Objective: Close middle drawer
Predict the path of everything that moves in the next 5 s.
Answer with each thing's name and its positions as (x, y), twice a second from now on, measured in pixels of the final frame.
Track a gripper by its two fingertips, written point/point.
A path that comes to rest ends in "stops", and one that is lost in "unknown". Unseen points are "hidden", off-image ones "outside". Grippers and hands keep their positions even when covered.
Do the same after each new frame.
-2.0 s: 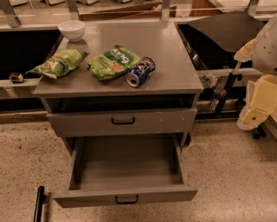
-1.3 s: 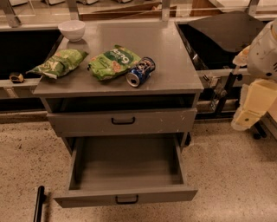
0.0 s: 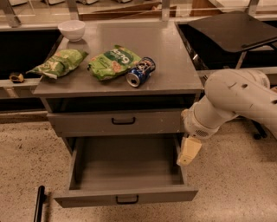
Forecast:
robot gripper: (182, 114)/(180, 164) (157, 134)/(160, 181) (145, 153)/(149, 189) (140, 170)/(143, 192) (135, 187)/(138, 196) (140, 189)/(141, 199) (144, 182)/(146, 205) (145, 195)/(147, 200) (145, 197)/(146, 203) (144, 198)/(146, 205) (144, 197)/(146, 206)

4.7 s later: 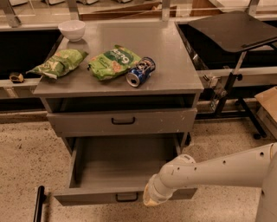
grey drawer with black handle: (126, 168) (126, 168) (126, 166) (126, 159) (126, 157) (126, 157) (126, 157) (126, 156) (126, 153) (126, 152) (126, 148)
robot gripper: (144, 198)/(146, 205) (144, 197)/(146, 206) (142, 192)/(147, 216) (143, 180)/(151, 220) (143, 181)/(149, 219) (147, 187)/(150, 202) (149, 186)/(150, 192) (149, 183)/(150, 186) (148, 180)/(148, 183) (148, 178)/(146, 188) (152, 170)/(145, 195)

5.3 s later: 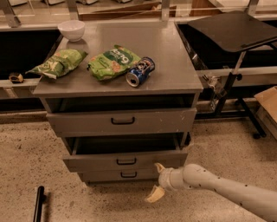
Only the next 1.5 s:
robot gripper: (155, 164)/(146, 200) (147, 170)/(146, 188) (146, 167)/(147, 185) (146, 162)/(148, 188)

